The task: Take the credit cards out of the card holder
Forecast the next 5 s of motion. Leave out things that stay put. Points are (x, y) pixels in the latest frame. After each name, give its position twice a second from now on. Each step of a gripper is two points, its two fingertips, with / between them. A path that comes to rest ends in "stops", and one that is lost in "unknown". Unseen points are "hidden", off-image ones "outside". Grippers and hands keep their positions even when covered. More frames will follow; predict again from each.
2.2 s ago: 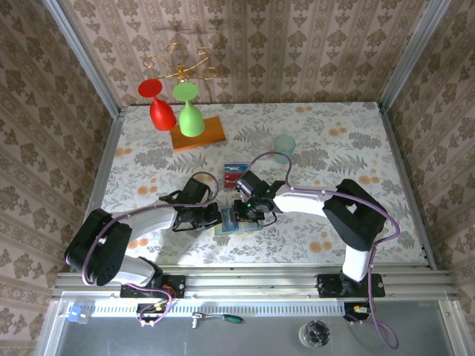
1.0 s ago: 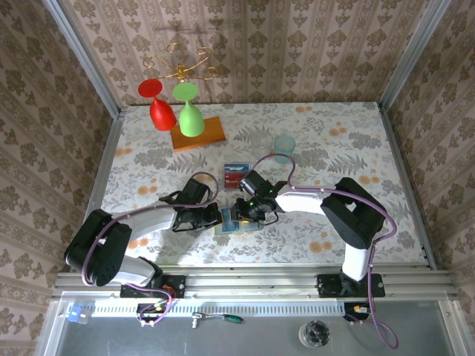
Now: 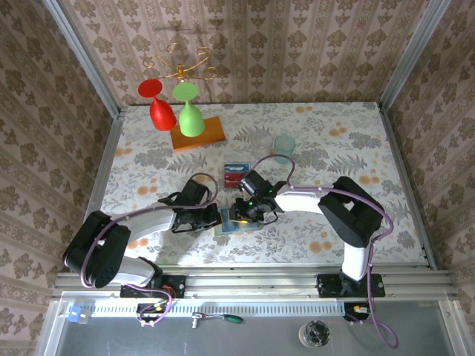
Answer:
blue credit card: (231, 220) (232, 219) (233, 219) (238, 218) (243, 218) (248, 209) (254, 200) (258, 192) (246, 174) (240, 162) (239, 164)
robot's left gripper: (220, 222)/(220, 222) (220, 222)/(220, 222) (219, 222)/(220, 222) (219, 222)/(220, 222) (219, 222)/(220, 222) (219, 222)/(220, 222) (219, 222)/(220, 222) (219, 222)/(219, 222) (216, 216)/(216, 216) (210, 213)/(211, 213) (207, 215)/(207, 214)
robot's right gripper: (232, 218)/(238, 219) (233, 218)/(237, 219) (234, 217)/(235, 218) (238, 216)/(239, 217) (245, 216)/(247, 216) (249, 214)/(249, 214) (255, 202)/(255, 202) (259, 190)/(260, 190) (252, 175)/(252, 174) (244, 160)/(244, 159) (240, 161)/(240, 160)

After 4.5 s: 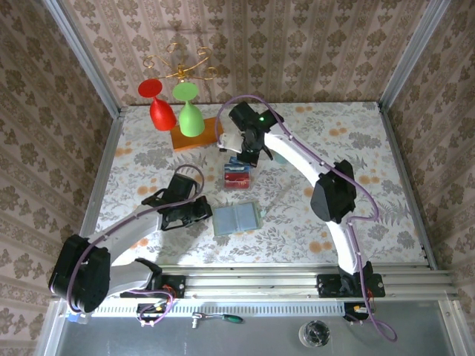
robot's left gripper: (210, 213)/(211, 213) (207, 215)/(207, 214) (205, 216)/(206, 216) (205, 217)/(206, 217) (211, 219)/(212, 218) (213, 222)/(213, 222) (213, 222)/(213, 222) (213, 222)/(213, 222) (212, 222)/(213, 222) (210, 222)/(211, 222) (188, 203)/(191, 202)
robot's right gripper: (244, 160)/(244, 159) (239, 161)/(240, 161) (239, 166)/(239, 162) (238, 162)/(240, 156) (240, 178)/(244, 174) (238, 205)/(243, 203) (226, 216)/(232, 215) (223, 222)/(230, 222) (226, 222)/(233, 222) (229, 218)/(236, 217) (257, 192)/(271, 192)

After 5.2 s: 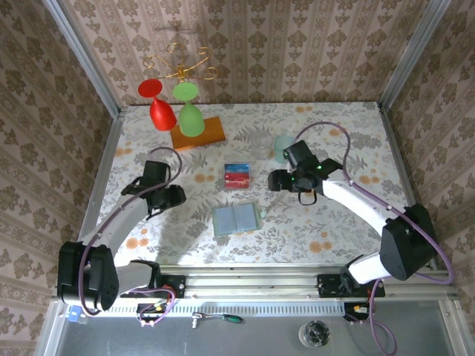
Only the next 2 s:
robot's left gripper: (173, 200)/(181, 197) (140, 196)/(162, 188) (130, 192)/(153, 186) (131, 174)/(156, 169) (140, 170)/(165, 168)
robot's right gripper: (273, 183)/(293, 184) (315, 173)/(336, 176) (318, 167)/(339, 168) (320, 163)/(341, 163) (317, 163)/(342, 163)

